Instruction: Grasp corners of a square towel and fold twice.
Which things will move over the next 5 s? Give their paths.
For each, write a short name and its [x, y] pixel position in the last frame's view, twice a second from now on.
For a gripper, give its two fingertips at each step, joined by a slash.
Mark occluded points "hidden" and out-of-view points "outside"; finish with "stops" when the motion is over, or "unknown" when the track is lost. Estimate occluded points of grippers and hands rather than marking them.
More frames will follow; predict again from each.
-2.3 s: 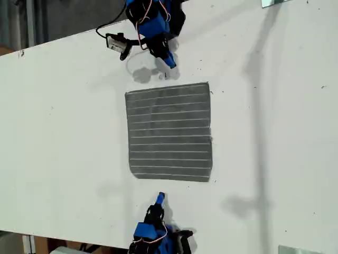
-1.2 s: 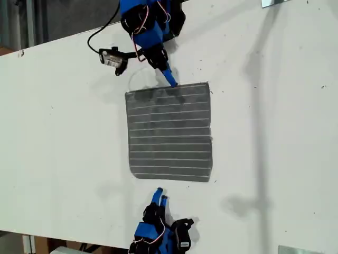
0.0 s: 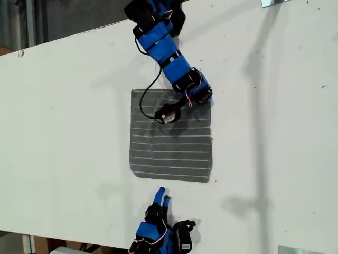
gray striped towel: [171, 134] [171, 134] [171, 134] [172, 135] [173, 135] [166, 136] [159, 137] [150, 137] [136, 137] [135, 137] [139, 137]
robot's left gripper: [169, 195]/[166, 190] [169, 199]/[169, 191] [194, 194]/[198, 183] [205, 182]/[210, 172] [210, 173]/[210, 173] [202, 160]/[202, 160] [183, 158]/[183, 157] [145, 169]/[145, 169] [117, 176]/[117, 175] [124, 173]/[124, 173] [140, 177]/[140, 177]
robot's right gripper: [206, 99]/[206, 99] [206, 99]/[206, 99] [206, 99]/[206, 99] [206, 99]/[206, 99] [207, 100]/[207, 100] [196, 104]/[196, 104] [183, 109]/[183, 109] [141, 112]/[141, 112] [115, 102]/[115, 102] [124, 103]/[124, 103] [144, 98]/[144, 98]

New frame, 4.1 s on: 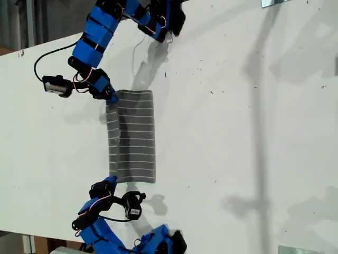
gray striped towel: [132, 137] [136, 137] [140, 137] [143, 137] [144, 137] [143, 137] [134, 117] [135, 103] [134, 112] [134, 118] [134, 122]
robot's left gripper: [114, 175]/[114, 175] [132, 173]/[132, 173] [142, 178]/[142, 178] [144, 179]/[144, 171] [139, 190]/[138, 181] [143, 189]/[141, 181] [145, 188]/[143, 180] [149, 198]/[146, 192] [144, 197]/[141, 192] stops
robot's right gripper: [113, 101]/[113, 101] [130, 103]/[130, 103] [146, 97]/[146, 97] [147, 96]/[144, 88] [140, 92]/[137, 79] [140, 94]/[139, 88] [140, 75]/[140, 75] [136, 69]/[136, 69] [125, 86]/[125, 85] [121, 127]/[121, 127] [92, 122]/[89, 109]

